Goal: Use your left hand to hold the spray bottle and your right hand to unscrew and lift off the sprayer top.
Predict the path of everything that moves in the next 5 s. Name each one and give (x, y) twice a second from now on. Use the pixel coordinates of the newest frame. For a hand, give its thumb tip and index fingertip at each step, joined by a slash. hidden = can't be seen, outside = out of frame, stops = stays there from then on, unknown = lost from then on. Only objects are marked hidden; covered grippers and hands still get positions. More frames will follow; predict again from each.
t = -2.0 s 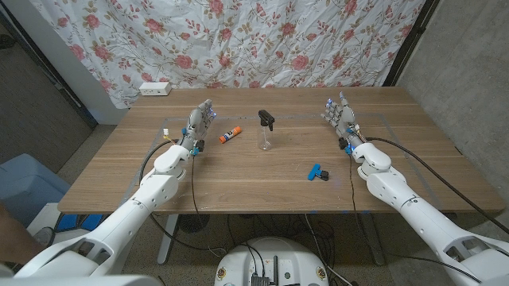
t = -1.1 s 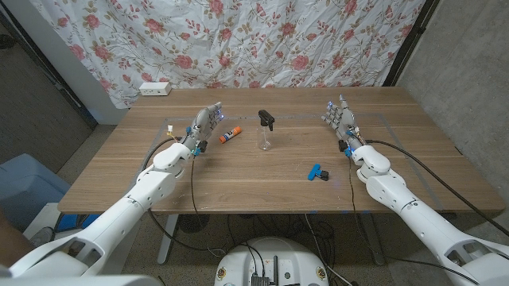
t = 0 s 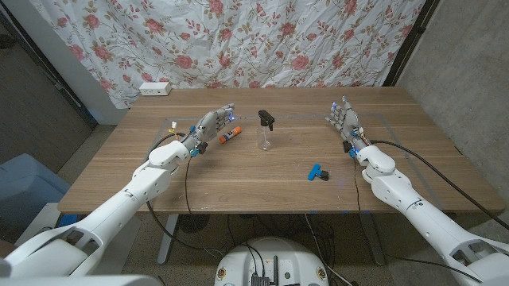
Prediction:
left robot hand: (233, 104)/(231, 116) (240, 107)/(237, 118) (247, 110)/(243, 120) (253, 113)/(248, 123) (257, 116)/(252, 126) (260, 121)/(256, 129) (262, 132)/(260, 128) (264, 140)/(262, 127) stops

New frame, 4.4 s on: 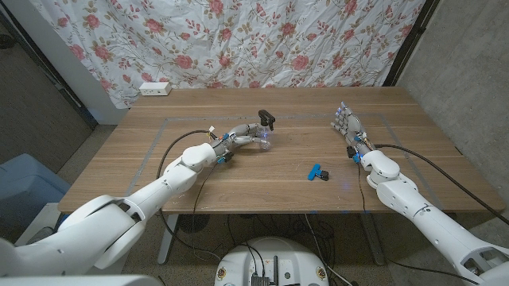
clear spray bottle with black sprayer: (266, 131) (266, 129) (266, 127) (266, 125) (268, 123) (270, 120) (272, 118) stops
left robot hand: (269, 143)/(266, 129) (268, 140)/(266, 127) (268, 137)/(266, 125) (267, 133)/(266, 123) (267, 131)/(267, 121) (267, 129)/(269, 118) stops
right robot hand: (343, 102)/(339, 110) (342, 100)/(339, 108) (341, 99)/(338, 106) (340, 97)/(338, 104) (333, 93)/(334, 97) (327, 90)/(329, 90) (320, 86)/(324, 83) (311, 92)/(317, 84) (303, 98)/(309, 86) (298, 102)/(303, 88) (293, 106)/(297, 91)

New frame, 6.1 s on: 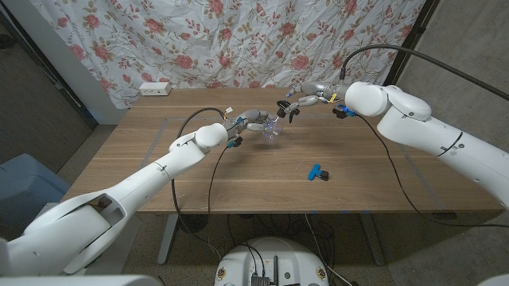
right robot hand: (285, 111)/(288, 95) (286, 113)/(287, 97) (288, 114)/(287, 99) (289, 115)/(288, 101) (291, 115)/(288, 102) (291, 115)/(287, 102) (292, 114)/(286, 102) (292, 114)/(285, 103) (292, 113)/(285, 105) (292, 113)/(284, 107) (293, 112)/(284, 109)

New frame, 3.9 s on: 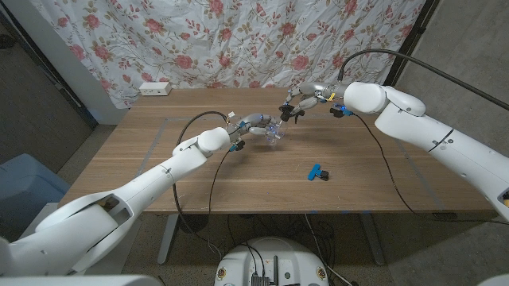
right robot hand: (292, 114)/(285, 104) (292, 113)/(284, 107) (292, 112)/(284, 109) (292, 111)/(283, 111) (292, 110)/(284, 111) (293, 108)/(286, 108) (297, 104)/(289, 102) (295, 100)/(292, 97) (293, 96)/(299, 89) (291, 93)/(301, 94) (289, 92)/(301, 102)

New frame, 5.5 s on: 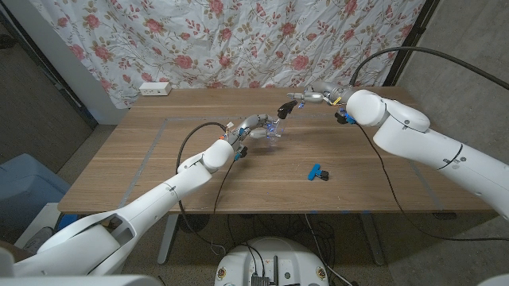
right robot hand: (287, 95)/(300, 106) (286, 96)/(299, 108) (282, 95)/(296, 109) (278, 96)/(292, 108) (276, 101)/(290, 107) (277, 108)/(289, 106) (281, 112)/(289, 105) (287, 113)/(290, 105) (291, 112)/(289, 105) (294, 110)/(287, 105) (295, 109)/(288, 104)

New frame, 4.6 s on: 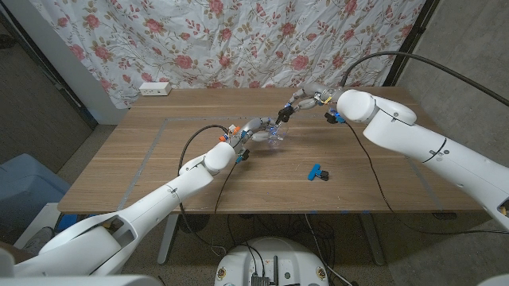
right robot hand: (294, 110)/(286, 106) (295, 109)/(288, 103) (296, 107)/(290, 101) (296, 99)/(296, 96) (293, 94)/(300, 93) (289, 95)/(301, 92) (286, 100)/(299, 94) (285, 104)/(296, 97) (284, 109)/(292, 101) (284, 111)/(289, 102) (284, 109)/(286, 101)

